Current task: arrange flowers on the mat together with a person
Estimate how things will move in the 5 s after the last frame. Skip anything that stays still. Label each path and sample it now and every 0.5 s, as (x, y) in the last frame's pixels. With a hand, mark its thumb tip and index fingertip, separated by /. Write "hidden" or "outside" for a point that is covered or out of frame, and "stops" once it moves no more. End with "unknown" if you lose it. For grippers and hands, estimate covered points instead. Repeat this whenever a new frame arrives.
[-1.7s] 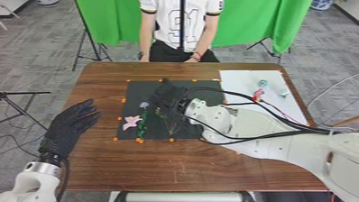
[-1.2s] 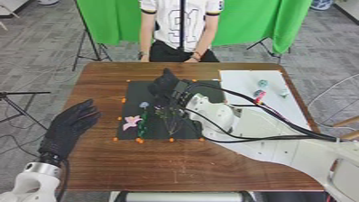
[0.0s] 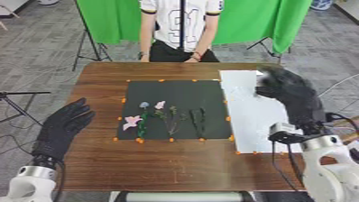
dark blue flower: (259, 94) (259, 94) (259, 94) (259, 94) hidden hidden (180, 111) stops
left robot hand: (79, 111)/(86, 99) (80, 112)/(87, 100) (82, 113)/(89, 101) (84, 114)/(92, 103) (85, 114)/(93, 103) (86, 114)/(94, 102) (85, 115)/(93, 104) (83, 115)/(90, 103) stops
right robot hand: (264, 90)/(259, 70) (272, 100)/(267, 83) (280, 110)/(275, 97) (281, 113)/(275, 101) (280, 112)/(273, 100) (279, 112)/(273, 100) (280, 112)/(275, 100) (280, 109)/(277, 92) (278, 99)/(278, 80) (286, 94)/(289, 80) (282, 95)/(284, 85)
human hand (with watch) on the left: (148, 63)/(145, 67) (176, 62)/(177, 65) (203, 61)/(209, 63) (254, 88)/(261, 89) (226, 96)/(233, 98) (188, 98)/(194, 102) (169, 80)/(174, 84) (149, 61)/(145, 66) (148, 63)/(145, 67) stops

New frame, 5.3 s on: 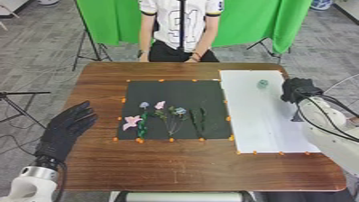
pale blue-white flower: hidden hidden (192, 92) (193, 96) (194, 100) (195, 104) stops
right robot hand: (282, 98)/(283, 89) (240, 89)/(239, 80) (194, 95)/(189, 88) (196, 97)/(190, 87) (197, 98)/(190, 87) (199, 99)/(191, 86) (213, 92)/(204, 80) (272, 93)/(270, 78) (281, 118)/(276, 106) (277, 117)/(272, 105) (274, 116)/(268, 105)
human hand (with watch) on the left: (148, 63)/(145, 67) (148, 63)/(145, 67) (148, 63)/(145, 67) (148, 63)/(145, 67) (148, 63)/(145, 67) (148, 63)/(145, 67) (148, 63)/(145, 67) (148, 63)/(145, 67) (159, 62)/(156, 67) (204, 71)/(205, 74) (250, 80)/(254, 80)

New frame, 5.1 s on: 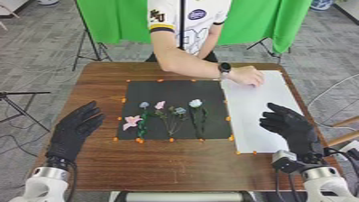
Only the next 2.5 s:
left robot hand: (88, 114)/(95, 102) (85, 115)/(92, 103) (83, 116)/(91, 104) (83, 115)/(90, 103) (82, 114)/(90, 102) (80, 116)/(87, 104)
right robot hand: (273, 116)/(268, 104) (278, 110)/(274, 98) (271, 110)/(265, 98) (263, 110)/(257, 97) (259, 108)/(253, 95) (261, 107)/(255, 95)
human hand (with watch) on the left: (259, 82)/(264, 81) (219, 101)/(225, 102) (188, 64)/(194, 62) (161, 49)/(163, 49) (149, 62)/(145, 66) (149, 63)/(145, 67)

